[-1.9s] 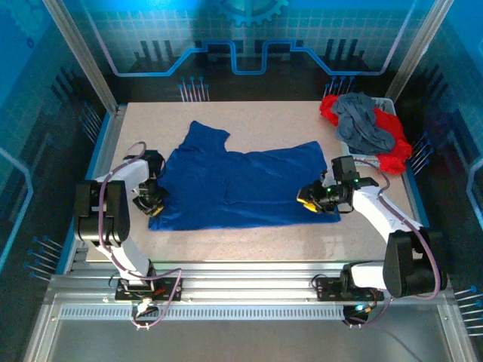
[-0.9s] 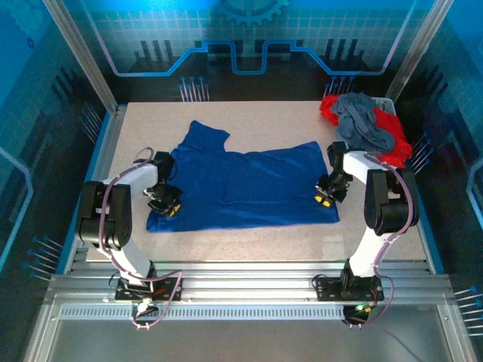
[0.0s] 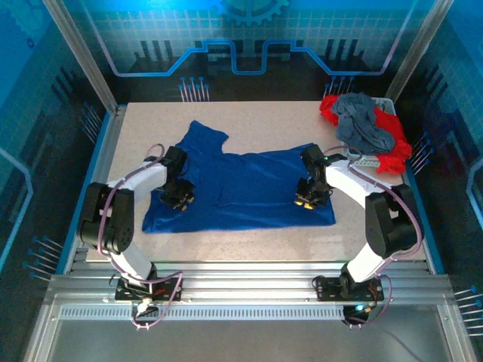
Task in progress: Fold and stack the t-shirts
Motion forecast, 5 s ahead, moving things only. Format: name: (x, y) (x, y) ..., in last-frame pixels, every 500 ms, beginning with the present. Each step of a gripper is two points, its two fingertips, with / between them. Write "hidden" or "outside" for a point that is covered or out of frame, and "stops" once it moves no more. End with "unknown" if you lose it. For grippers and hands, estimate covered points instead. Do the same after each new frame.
robot's left gripper: (185, 207)/(189, 202) (194, 192)/(198, 188) (213, 219)/(217, 216) (204, 222)/(207, 220) (193, 213)/(195, 210) (188, 215)/(189, 214) (181, 201)/(187, 195) (179, 142)/(189, 132) (180, 132)/(191, 123) (186, 128)/(196, 121) (194, 129)/(194, 129)
robot's right gripper: (300, 203)/(305, 205) (301, 188)/(307, 190) (307, 142)/(316, 145) (311, 144)/(320, 147) (311, 148)/(316, 149) (318, 150)/(318, 150) (319, 151)/(324, 153) (312, 149)/(321, 152) (314, 153)/(314, 153) stops

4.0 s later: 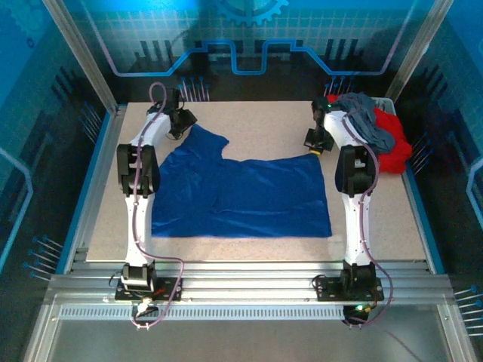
blue t-shirt: (233, 192) (233, 192) (233, 192) (233, 192) (233, 193) (233, 193) (233, 193) (233, 194) (233, 199) (234, 207) (234, 209)
robot's left gripper: (180, 132)/(191, 123) (186, 128)/(196, 121) (194, 129)/(194, 129) (190, 120)/(190, 119) (188, 126)/(188, 125) (184, 122)/(184, 122) (184, 125)/(184, 125) (180, 130)/(180, 130) (161, 158)/(161, 158) (155, 200)/(155, 200) (147, 206)/(148, 205)
robot's right gripper: (314, 153)/(314, 153) (314, 153)/(314, 153) (314, 153)/(314, 153) (313, 154)/(313, 155) (315, 149)/(315, 149) (311, 146)/(321, 150) (311, 154)/(315, 155) (314, 151)/(314, 151) (319, 165)/(319, 165) (324, 189)/(324, 189) (327, 187)/(327, 187)

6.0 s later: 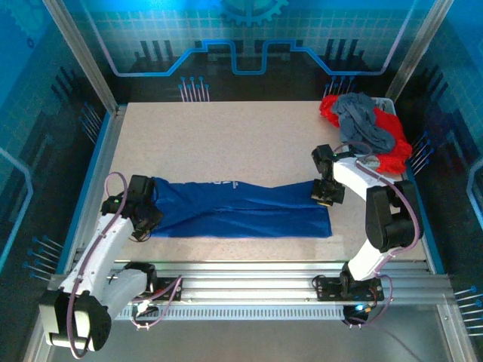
blue t-shirt: (232, 210) (232, 210) (232, 210) (232, 210) (232, 210) (233, 209) (234, 206) (236, 203) (238, 199) stops
robot's left gripper: (150, 225)/(150, 225) (145, 207)/(156, 197) (148, 182)/(157, 173) (152, 184)/(161, 175) (151, 186)/(158, 179) (150, 184)/(150, 184) (148, 185)/(148, 185) (148, 184)/(148, 183) (149, 181)/(149, 181) (146, 173)/(157, 164) (162, 209)/(171, 198)
robot's right gripper: (325, 203)/(325, 203) (320, 184)/(328, 187) (311, 177)/(317, 180) (312, 181)/(314, 182) (314, 180)/(314, 180) (317, 178)/(317, 178) (321, 171)/(321, 172) (328, 169)/(328, 170) (327, 164)/(327, 164) (323, 156)/(333, 161) (317, 189)/(325, 196)

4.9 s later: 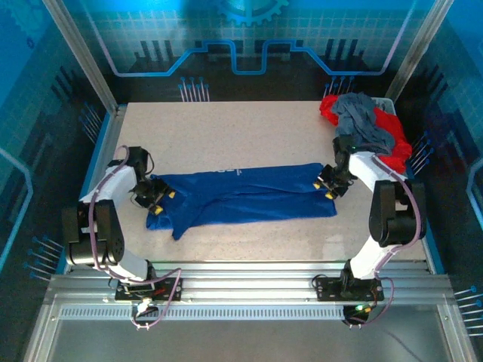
robot's left gripper: (161, 208)/(171, 197) (164, 207)/(170, 201) (161, 201)/(162, 201) (159, 200)/(159, 199) (156, 200)/(164, 192) (162, 206)/(169, 200) (165, 200)/(165, 200) (162, 190)/(162, 190) (162, 176)/(162, 176) (157, 180)/(165, 176) (183, 170)/(195, 166)
robot's right gripper: (318, 187)/(326, 194) (318, 190)/(321, 193) (325, 186)/(325, 186) (326, 197)/(327, 197) (320, 188)/(329, 194) (265, 192)/(274, 195) (262, 193)/(271, 196) (264, 196)/(274, 199) (265, 196)/(274, 199) (263, 195)/(273, 199) (249, 176)/(260, 179)

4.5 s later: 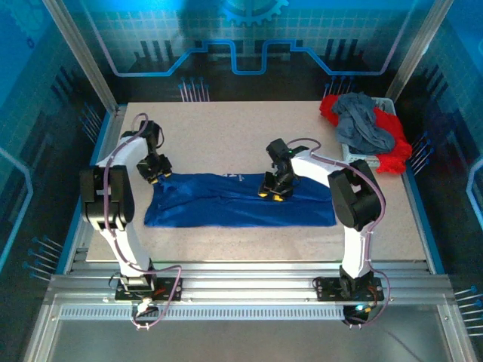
blue t-shirt: (240, 200) (240, 200) (240, 200) (240, 200) (240, 200) (240, 200) (240, 200) (240, 198) (243, 189) (246, 184) (246, 184)
robot's left gripper: (157, 180)/(165, 176) (182, 169)/(195, 166) (193, 177)/(200, 176) (195, 176)/(195, 176) (193, 198)/(194, 198) (191, 216)/(200, 210) (174, 203)/(178, 198) (177, 187)/(180, 184) (193, 148)/(196, 145) (219, 125)/(223, 120) (200, 148)/(201, 145)
robot's right gripper: (263, 195)/(273, 199) (249, 177)/(260, 179) (251, 174)/(262, 177) (251, 173)/(261, 176) (251, 173)/(261, 176) (252, 177)/(262, 181) (279, 174)/(288, 178) (310, 188)/(318, 192) (299, 212)/(307, 217) (263, 196)/(274, 201) (232, 151)/(238, 152)

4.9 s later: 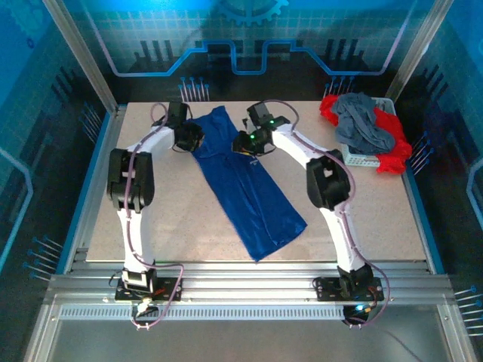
blue t-shirt: (246, 184) (248, 183) (251, 179) (254, 176) (255, 175) (255, 175) (255, 175) (256, 179) (258, 184) (257, 170) (257, 160)
robot's left gripper: (201, 141)/(202, 138) (215, 137)/(216, 135) (238, 125)/(239, 121) (227, 123)/(232, 113) (214, 234)/(223, 226) (224, 245)/(230, 239) (228, 242)/(229, 242) (227, 239)/(227, 239) (227, 252)/(227, 252) (230, 213)/(230, 213) (233, 163)/(233, 163)
robot's right gripper: (234, 150)/(240, 152) (244, 154)/(249, 157) (261, 148)/(266, 152) (266, 134)/(275, 140) (284, 209)/(295, 216) (283, 230)/(294, 236) (281, 235)/(285, 237) (283, 236)/(284, 237) (288, 251)/(288, 251) (284, 212)/(285, 212) (279, 168)/(280, 168)

